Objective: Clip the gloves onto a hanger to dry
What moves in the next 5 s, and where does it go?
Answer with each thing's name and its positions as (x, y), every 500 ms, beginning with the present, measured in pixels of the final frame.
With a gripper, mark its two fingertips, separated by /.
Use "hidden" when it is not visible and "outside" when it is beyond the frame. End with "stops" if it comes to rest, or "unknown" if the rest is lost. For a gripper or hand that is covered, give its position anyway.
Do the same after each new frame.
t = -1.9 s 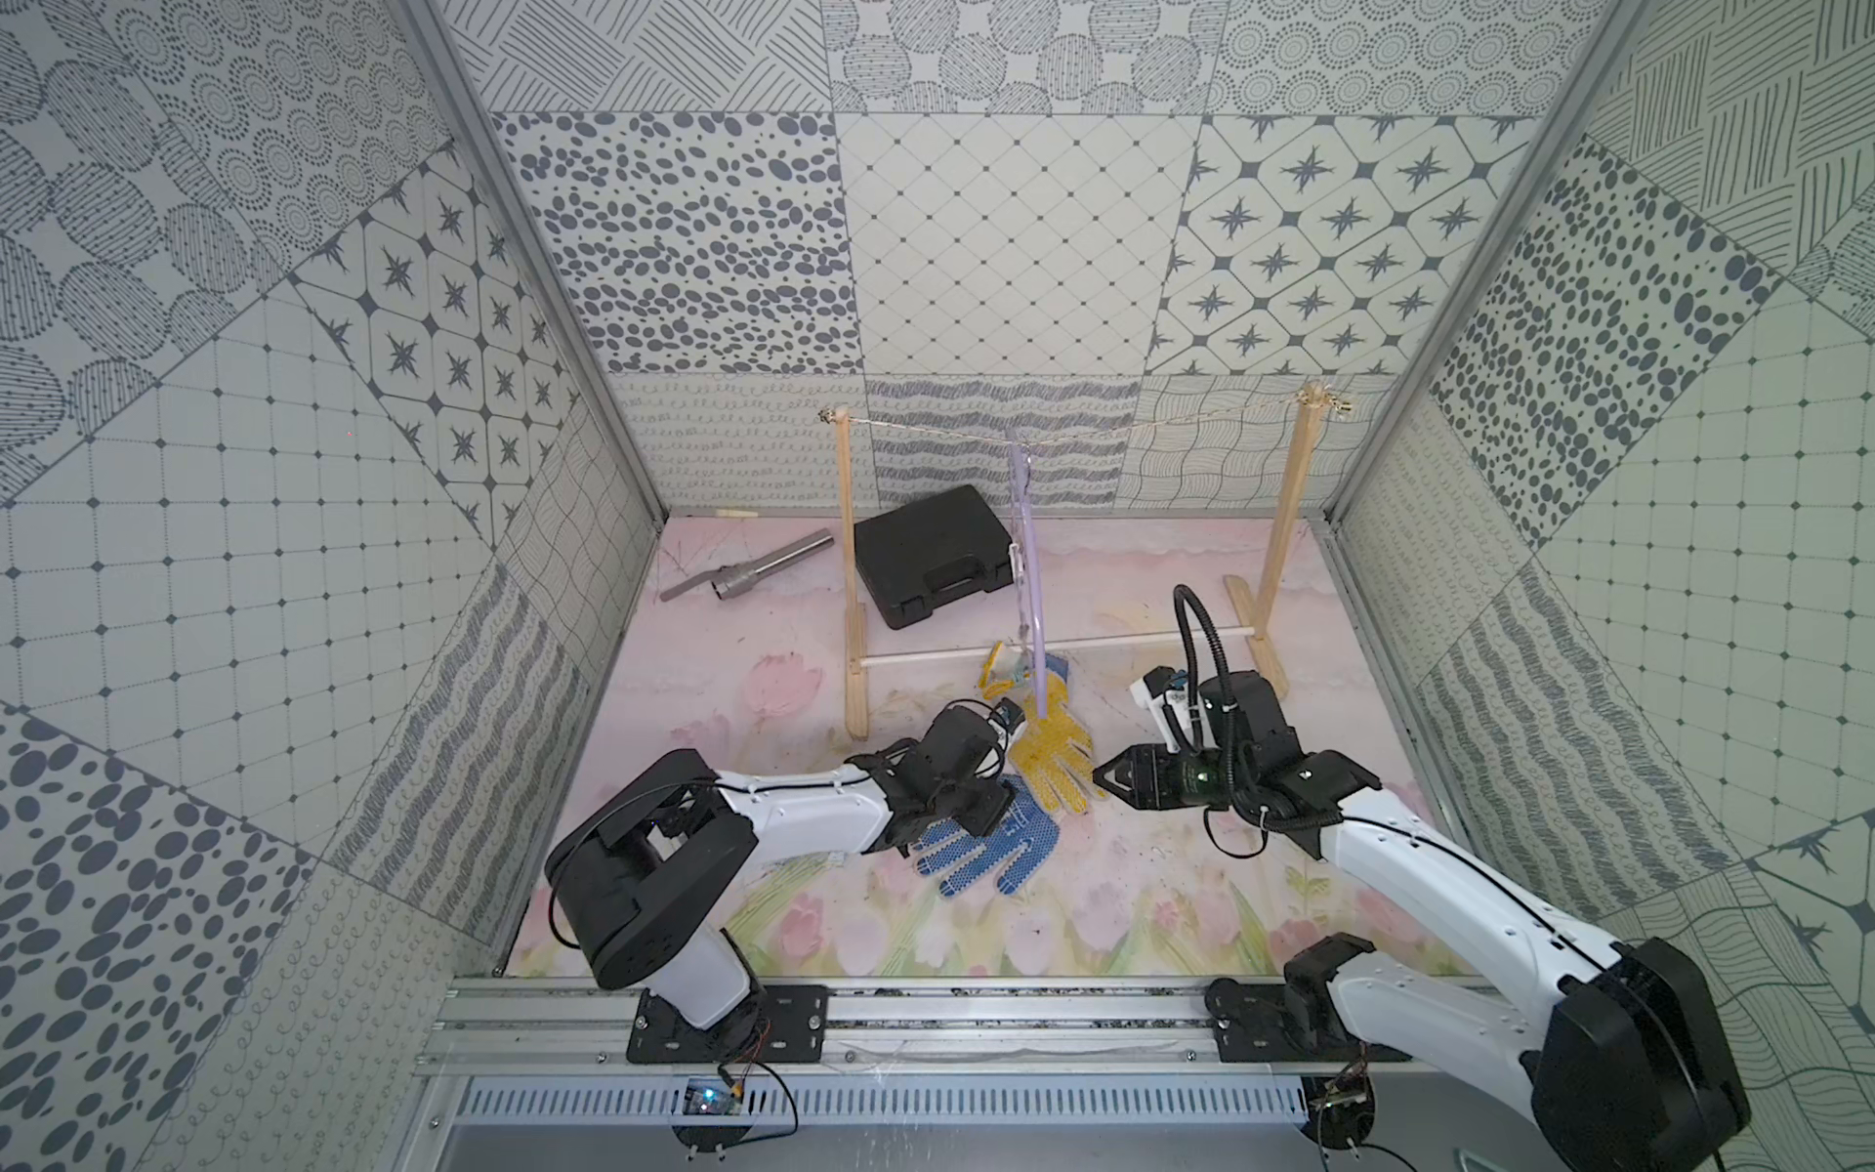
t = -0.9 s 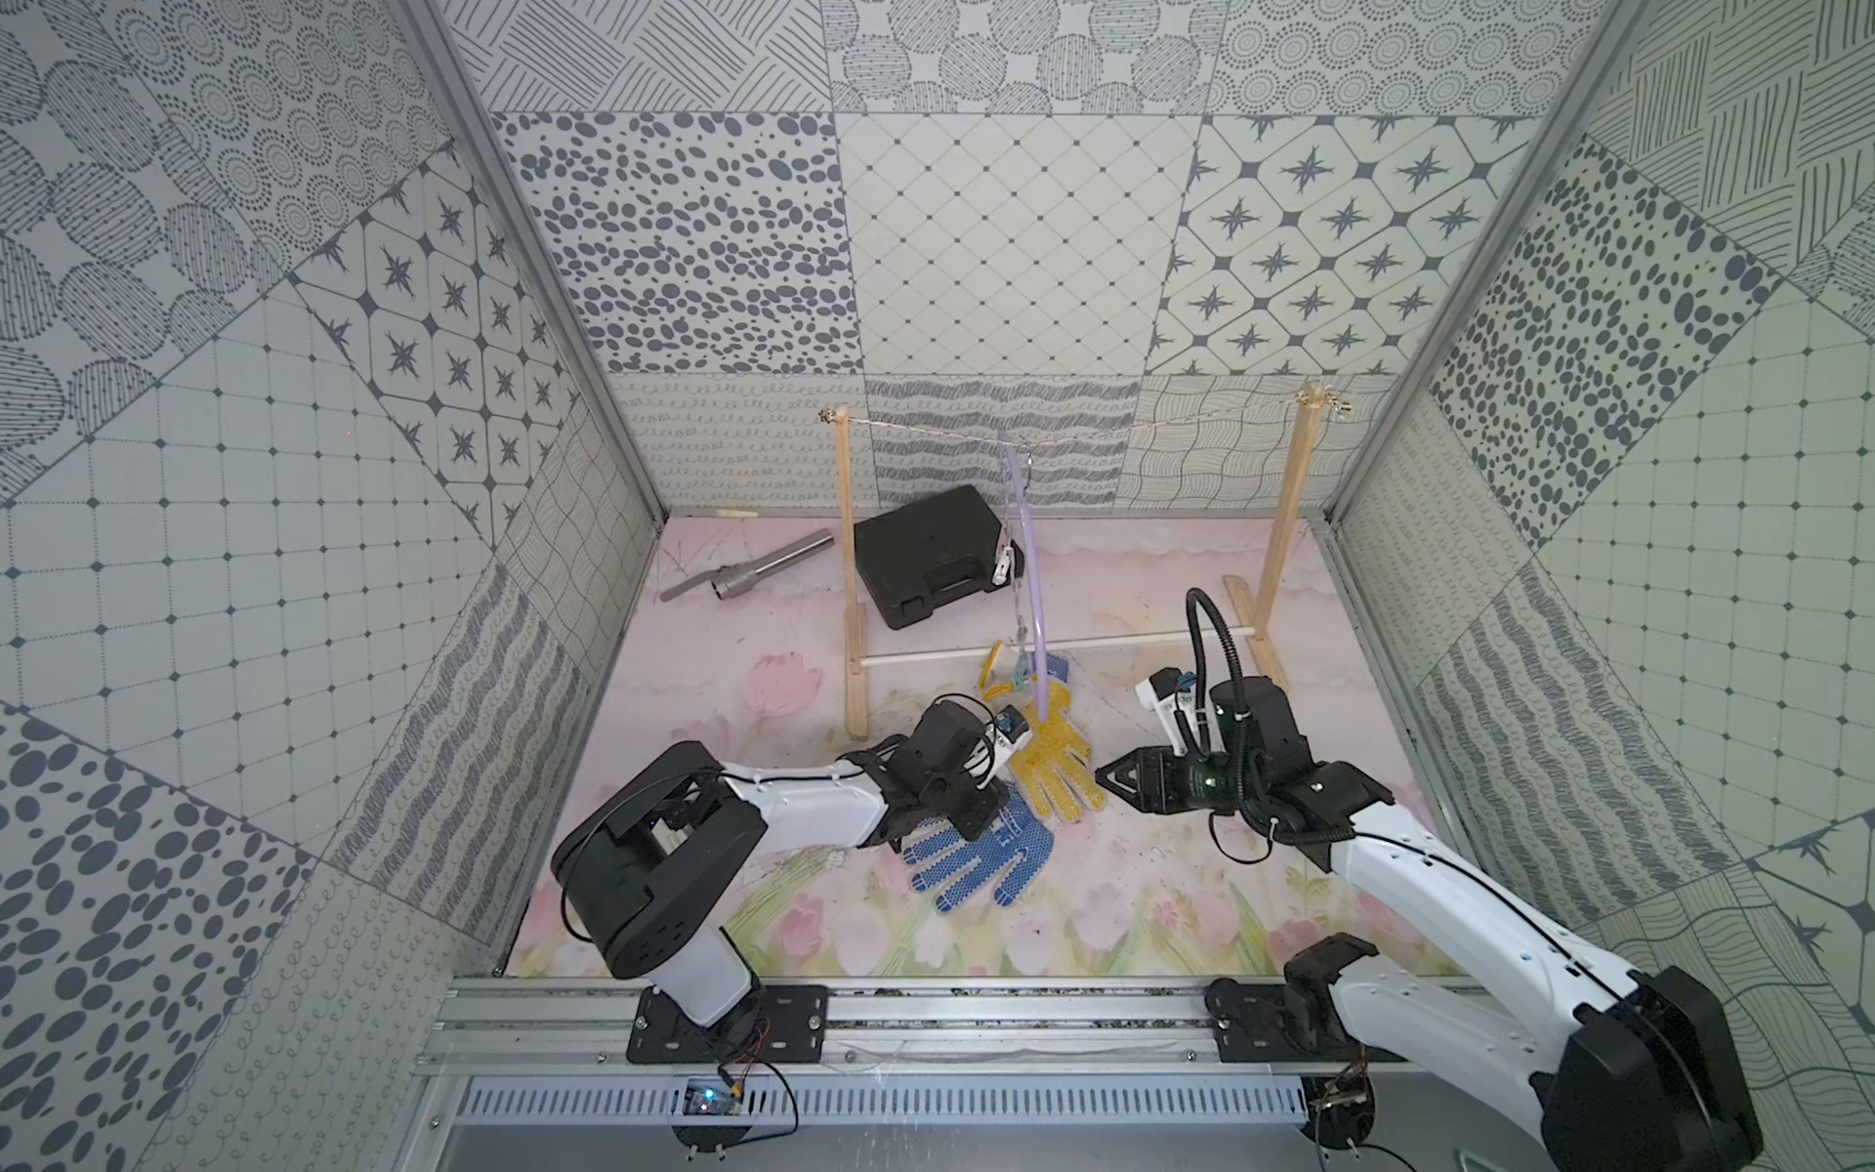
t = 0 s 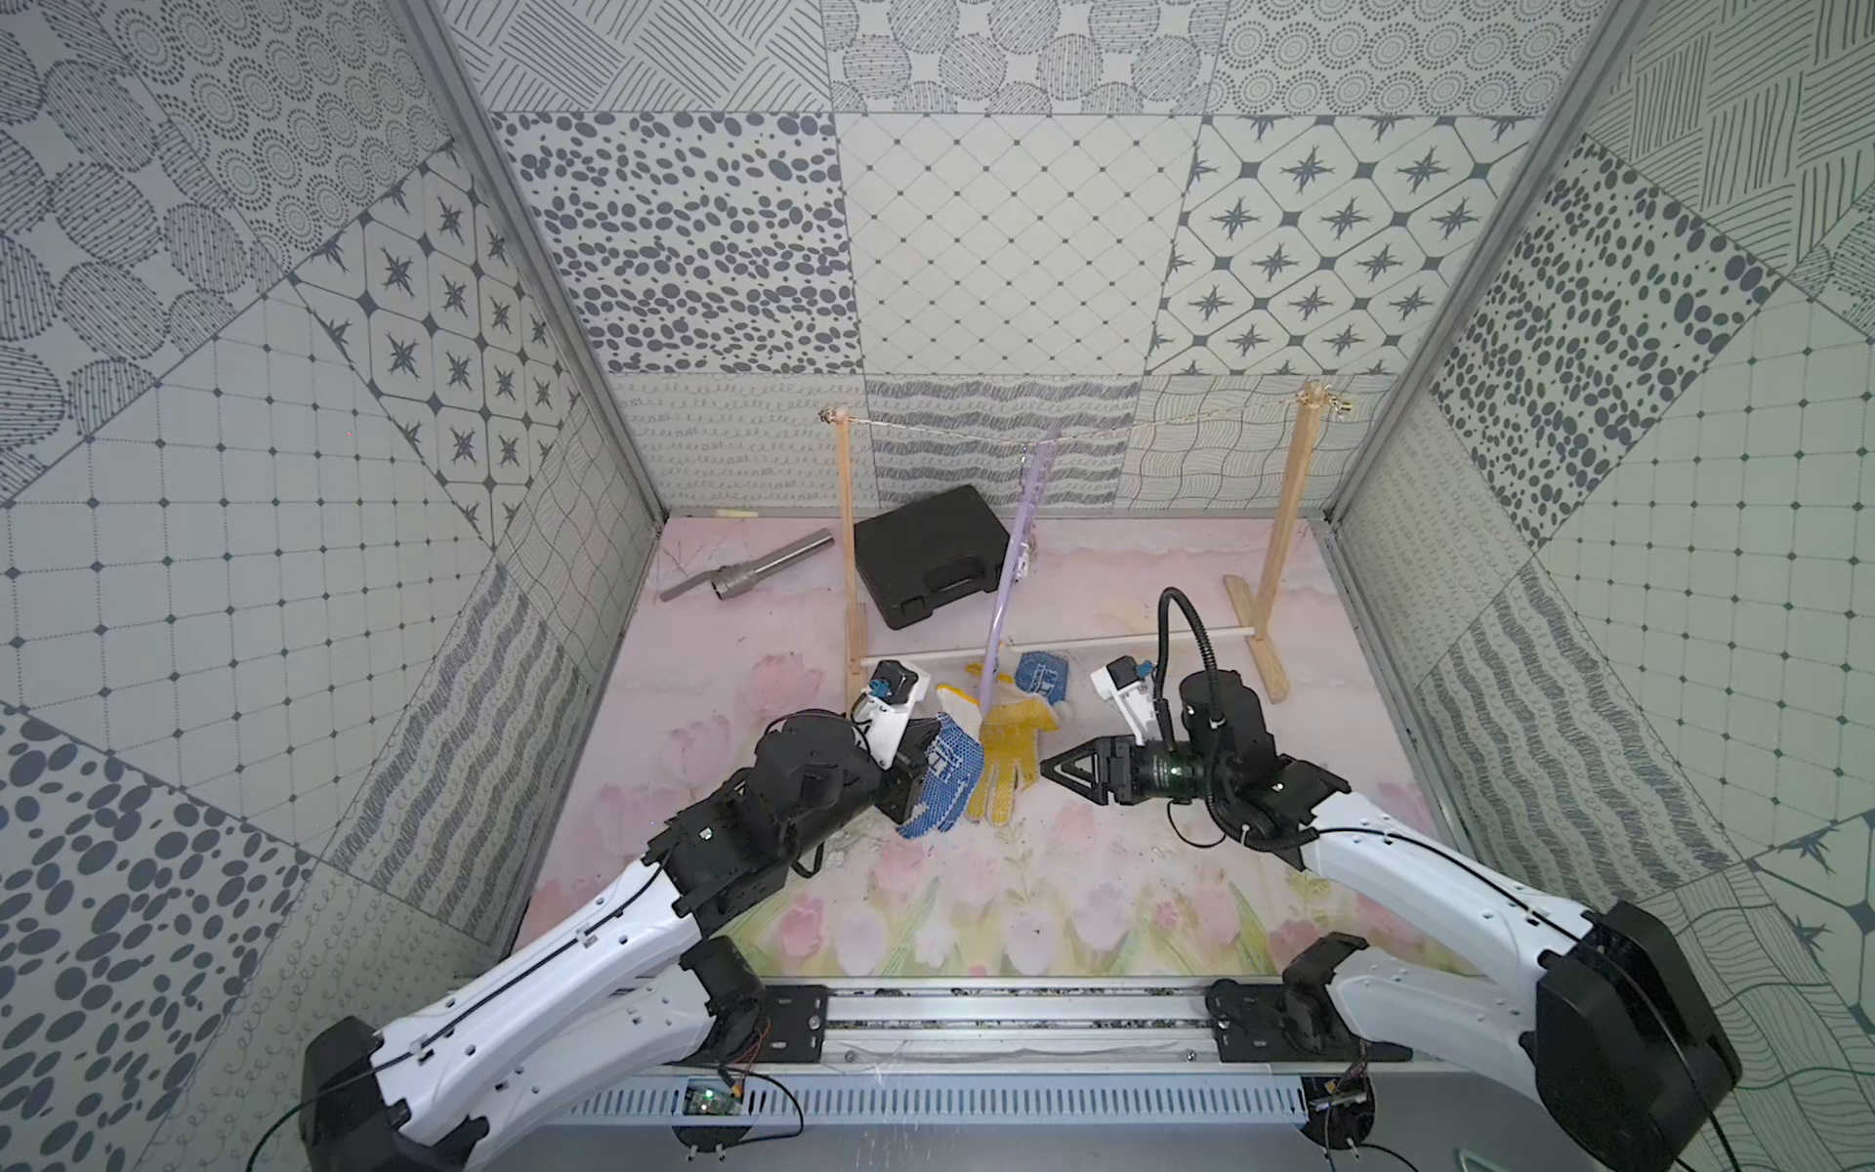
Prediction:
blue dotted glove: (941, 765) (975, 774) (993, 785) (1005, 786) (1034, 764) (1087, 727) (1101, 723) (1100, 697) (1098, 680) stops
robot's left gripper: (935, 723)/(936, 724) (961, 731)/(961, 732) (983, 752)/(984, 753) (994, 751)/(995, 752) (1001, 741)/(1005, 748) (937, 679)/(984, 717) (925, 657)/(973, 685) (947, 604)/(986, 631) (971, 580)/(1007, 612) (983, 568)/(1014, 606) (1002, 549)/(1027, 586)
robot's right gripper: (1042, 769)/(1062, 766) (1044, 748)/(1055, 745) (1048, 753)/(1051, 747) (1048, 746)/(1047, 742) (1048, 743)/(1048, 741) (1093, 712)/(1095, 711) (1115, 701)/(1118, 700) (1116, 662)/(1119, 661) stops

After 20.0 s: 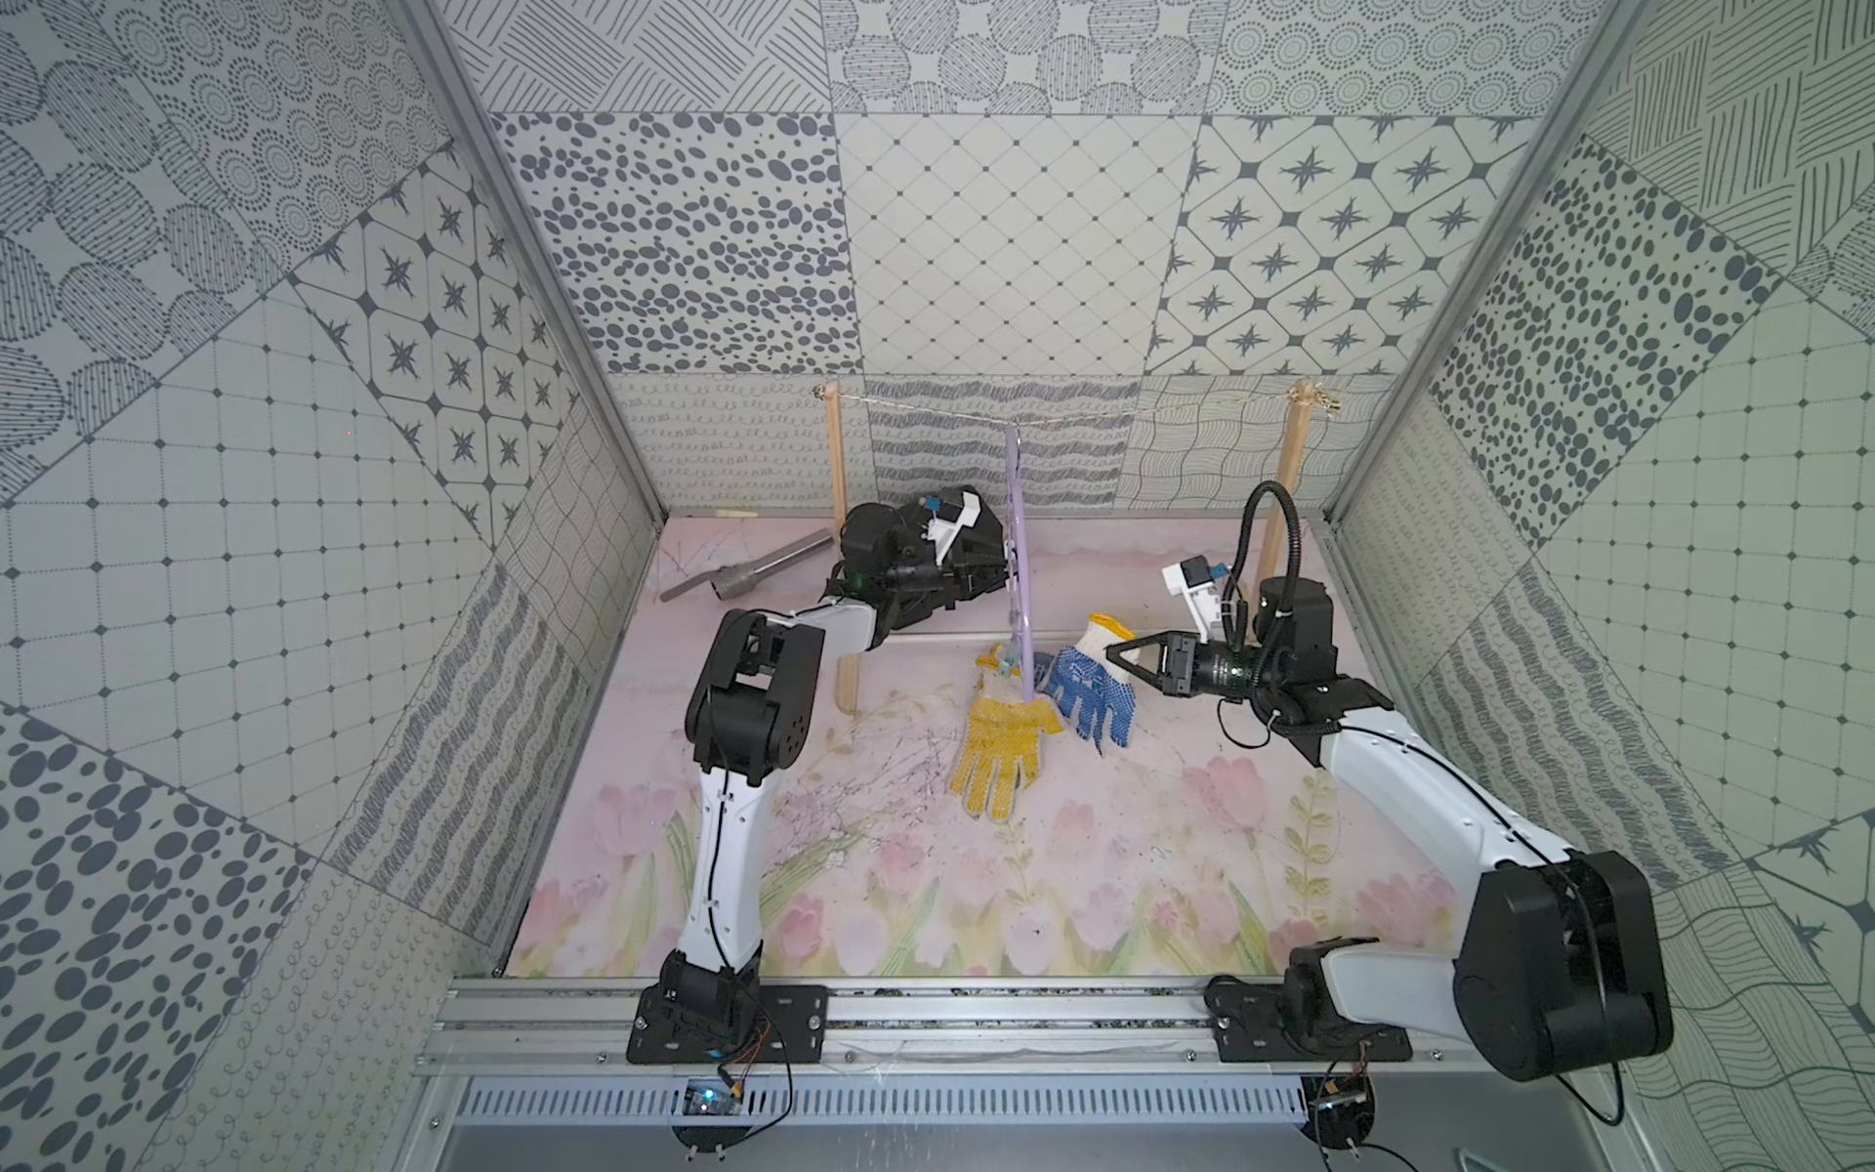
blue dotted glove: (1090, 680) (1086, 672) (1076, 674) (1068, 674) (1063, 672) stops
robot's left gripper: (1021, 557)/(1023, 568) (1022, 558)/(1023, 567) (1037, 566)/(1036, 574) (1050, 578)/(1048, 586) stops
robot's right gripper: (1110, 652)/(1111, 652) (1103, 640)/(1105, 639) (1079, 660)/(1081, 659) (1073, 654)/(1074, 653) (1060, 646)/(1062, 645) (1058, 639)/(1060, 639) (1054, 644)/(1055, 644) (1054, 642)/(1056, 642) (1056, 632)/(1058, 632) (1051, 632)/(1068, 630) (1094, 634)/(1126, 637)

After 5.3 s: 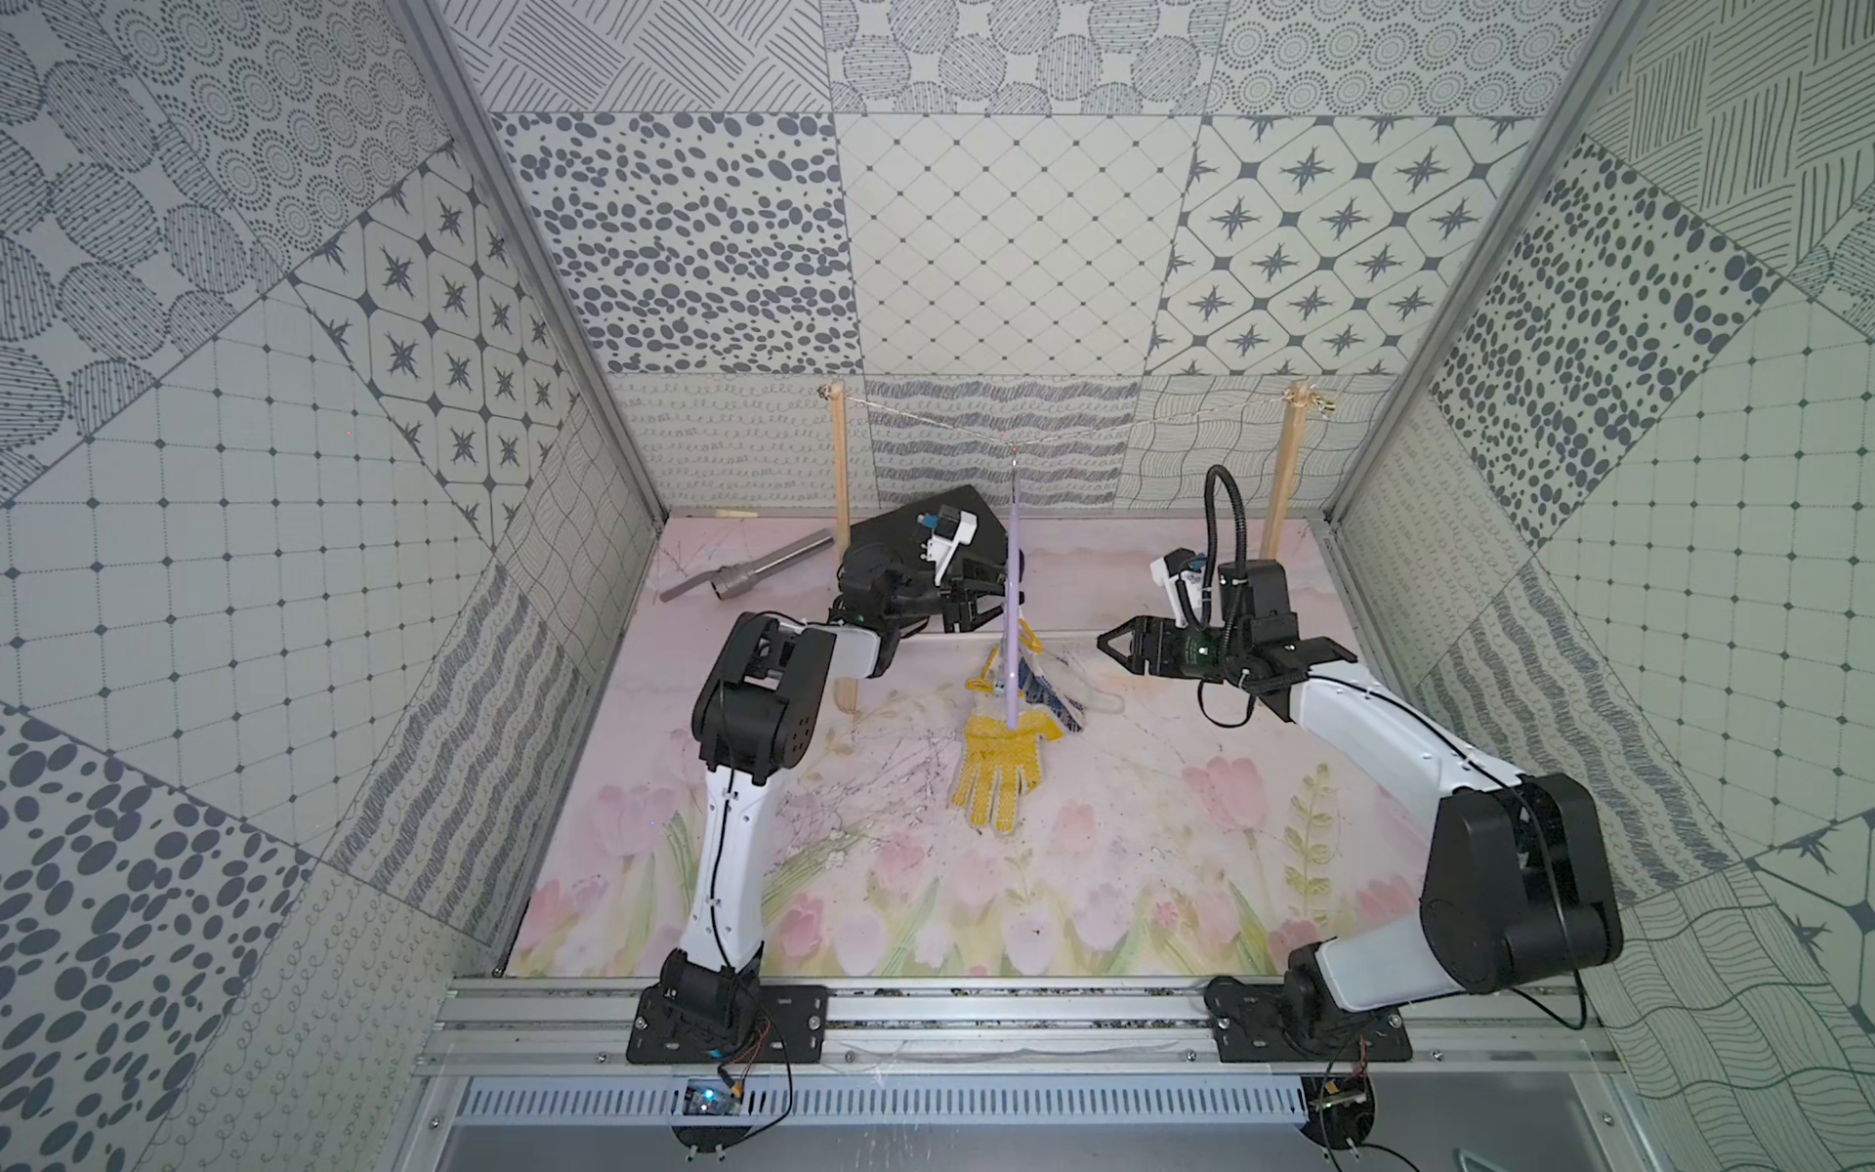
blue dotted glove: (1040, 668) (1041, 659) (1045, 646) (1046, 642) (1046, 642) (1046, 642) (1046, 641) (1056, 630) (1079, 615) (1061, 627) (1022, 627)
blue dotted glove: (1043, 677) (1043, 677) (1043, 677) (1043, 677) (1043, 677) (1043, 677) (1043, 677) (1049, 677) (1068, 681) (1078, 706) (1078, 756)
robot's left gripper: (1024, 581)/(1025, 600) (989, 588)/(1006, 606) (935, 602)/(968, 613) (913, 652)/(951, 659) (895, 676)/(935, 681) (873, 678)/(914, 680) (873, 684)/(914, 684) (909, 694)/(943, 700) (952, 701)/(988, 730) (970, 688)/(1004, 727) (974, 695)/(1007, 730)
robot's right gripper: (1100, 641)/(1132, 645) (1106, 656)/(1138, 661) (1118, 676)/(1149, 681) (1143, 724)/(1174, 730) (1166, 754)/(1190, 761) (1107, 719)/(1130, 725) (1053, 678)/(1078, 692) (1056, 682)/(1058, 684) (1092, 639)/(1094, 640) (1107, 679)/(1135, 686) (1091, 746)/(1126, 744)

